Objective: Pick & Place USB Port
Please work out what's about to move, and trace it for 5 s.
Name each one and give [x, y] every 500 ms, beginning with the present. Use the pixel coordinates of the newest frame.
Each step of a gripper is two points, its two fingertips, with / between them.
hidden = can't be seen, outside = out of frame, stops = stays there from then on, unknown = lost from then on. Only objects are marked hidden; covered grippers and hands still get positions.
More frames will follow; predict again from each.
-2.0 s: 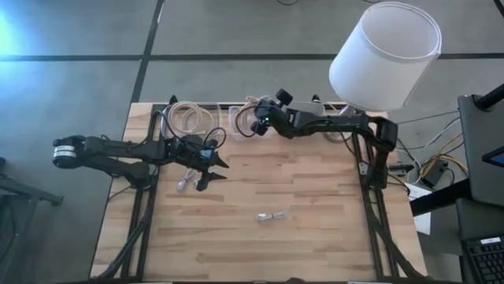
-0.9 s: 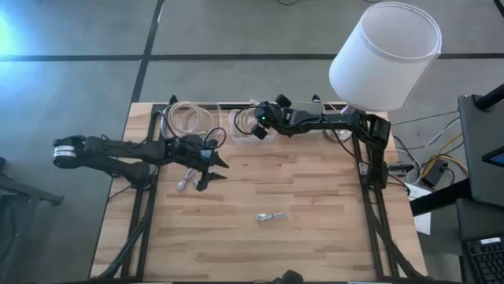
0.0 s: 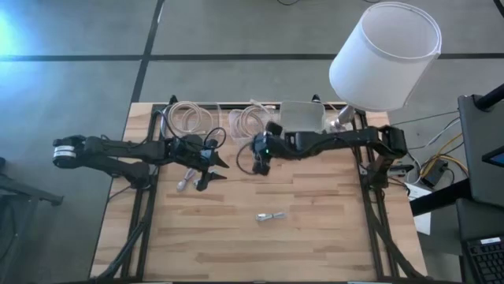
bundled white USB cable: [272, 216] [272, 216] [272, 216] [272, 216] [273, 214] [273, 186] [278, 159] [287, 143] [296, 127] hidden hidden
robot's right gripper: [254, 150]/[256, 143] [264, 197]/[264, 188] [272, 222]/[272, 213] [275, 222]/[275, 214] [276, 218]/[276, 217] [273, 190]/[273, 188] [281, 145]/[281, 144] [291, 126]/[292, 125] [300, 123]/[301, 122] stops

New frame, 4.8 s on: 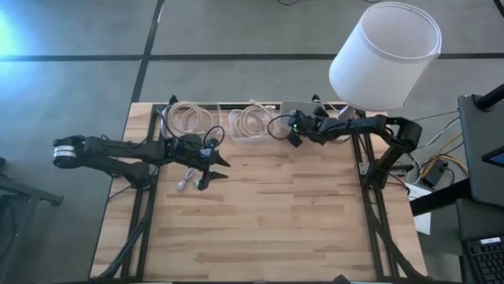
bundled pale blue USB cable: [205, 178] [205, 178] [205, 178] [205, 178] [205, 178] [205, 178] [205, 178] [206, 178] [216, 175] [222, 173] [226, 171]
robot's left gripper: [230, 166]/[228, 176] [230, 166]/[228, 176] [230, 166]/[228, 176] [230, 167]/[228, 177] [224, 178]/[222, 188] [216, 173]/[217, 183] [211, 172]/[213, 181] [211, 174]/[212, 179] [220, 174]/[220, 174] [230, 171]/[230, 171] [232, 169]/[232, 169]
robot's right gripper: [301, 124]/[302, 123] [299, 127]/[302, 125] [298, 128]/[303, 123] [289, 122]/[294, 118] [269, 140]/[273, 134] [267, 153]/[271, 146] [268, 154]/[272, 147] [268, 153]/[272, 147] [266, 155]/[270, 149] [247, 166]/[249, 159] [241, 172]/[242, 165]

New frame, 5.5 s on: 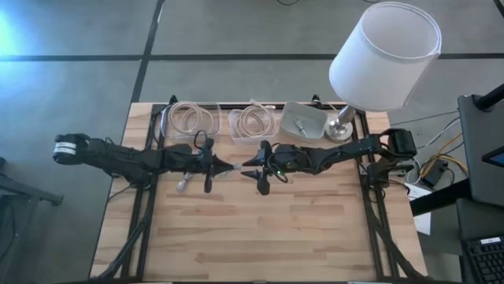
bundled pale blue USB cable: [230, 170] [231, 169] [231, 169] [234, 169] [235, 169] [250, 156] [268, 141] [287, 130] hidden hidden hidden
robot's right gripper: [241, 172]/[242, 165] [240, 171]/[241, 164] [240, 171]/[241, 163] [239, 168]/[239, 162] [239, 165]/[239, 165] [241, 168]/[242, 167] [258, 149]/[258, 148] [294, 123]/[294, 123] [298, 123]/[299, 123] stops

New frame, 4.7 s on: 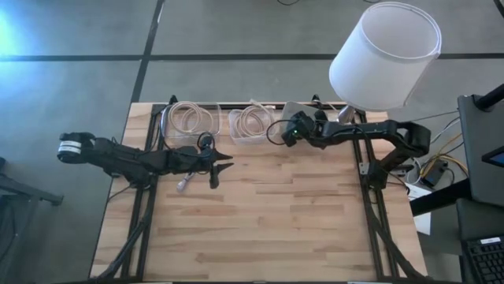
bundled lilac USB cable: [187, 179] [187, 179] [187, 179] [187, 179] [187, 179] hidden hidden [212, 170] [219, 170] [227, 169] [231, 169]
robot's left gripper: [233, 158]/[234, 163] [233, 158]/[234, 163] [232, 159]/[233, 164] [214, 166]/[215, 171] [189, 177]/[191, 181] [184, 177]/[187, 180] [183, 177]/[185, 179] [216, 169]/[217, 171] [228, 167]/[228, 169] [232, 170]/[232, 173] [233, 168]/[233, 171]
robot's right gripper: [296, 124]/[299, 122] [299, 127]/[304, 124] [298, 129]/[303, 125] [292, 143]/[296, 139] [284, 161]/[288, 156] [284, 161]/[287, 156] [284, 160]/[287, 156] [261, 166]/[262, 160] [241, 177]/[241, 168] [231, 174]/[231, 164] [231, 170]/[231, 167]

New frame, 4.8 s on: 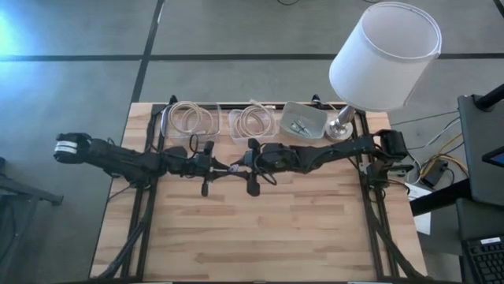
bundled lilac USB cable: [231, 169] [231, 169] [236, 172] [270, 144] hidden hidden hidden hidden hidden [302, 125] [302, 125]
robot's left gripper: [233, 170]/[233, 172] [233, 168]/[233, 171] [233, 165]/[233, 171] [232, 166]/[232, 173] [232, 166]/[232, 173] [232, 166]/[232, 173] [232, 166]/[232, 173] [232, 166]/[232, 172] [230, 162]/[230, 168] [218, 160]/[218, 160] [206, 157]/[206, 157]
robot's right gripper: [231, 172]/[231, 165] [231, 169]/[231, 168] [238, 172]/[238, 171] [266, 147]/[266, 146] [295, 123]/[295, 122] [300, 122]/[301, 121] [300, 126]/[302, 123] [297, 127]/[302, 121] [290, 133]/[294, 128] [286, 157]/[286, 156] [292, 164]/[292, 164]

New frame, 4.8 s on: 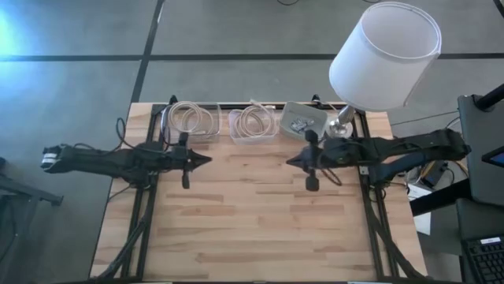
robot's left gripper: [211, 158]/[211, 158] [200, 157]/[200, 157] [195, 161]/[195, 161] [196, 165]/[196, 165] [198, 167]/[198, 167] stops
robot's right gripper: [287, 162]/[287, 162] [301, 168]/[301, 168] [311, 170]/[311, 170] [314, 176]/[314, 176] [318, 175]/[318, 175] [318, 175]/[318, 175] [316, 179]/[316, 179] stops

